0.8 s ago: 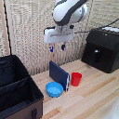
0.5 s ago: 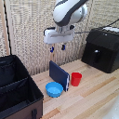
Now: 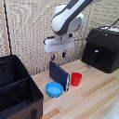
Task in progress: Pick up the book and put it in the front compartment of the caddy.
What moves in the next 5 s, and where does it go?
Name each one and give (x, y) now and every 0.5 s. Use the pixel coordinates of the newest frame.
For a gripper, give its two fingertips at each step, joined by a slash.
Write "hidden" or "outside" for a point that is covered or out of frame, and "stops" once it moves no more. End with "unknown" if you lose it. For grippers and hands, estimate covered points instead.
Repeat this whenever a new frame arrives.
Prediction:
dark blue book: (59, 75) (59, 75) (59, 75) (59, 75) (59, 73) (61, 66) (65, 55) (69, 45) (68, 42) (65, 41) (61, 41)
gripper: (64, 56)/(55, 58) (63, 63)/(54, 65) (63, 70)/(54, 72) (63, 70)/(55, 73) (60, 71)/(57, 71) (61, 61)/(59, 62) (67, 49)/(64, 49) (70, 40)/(67, 40) (71, 36)/(69, 36) (71, 37)/(68, 36) (67, 36)/(64, 36)

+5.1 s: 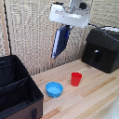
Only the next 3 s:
dark blue book: (60, 41) (53, 44) (44, 49) (34, 55) (23, 61) (15, 71) (12, 84)
gripper: (66, 36)/(63, 36) (58, 38)/(55, 37) (51, 42)/(47, 41) (41, 46)/(38, 45) (31, 51)/(28, 49) (22, 62)/(19, 60) (16, 79)/(13, 77)

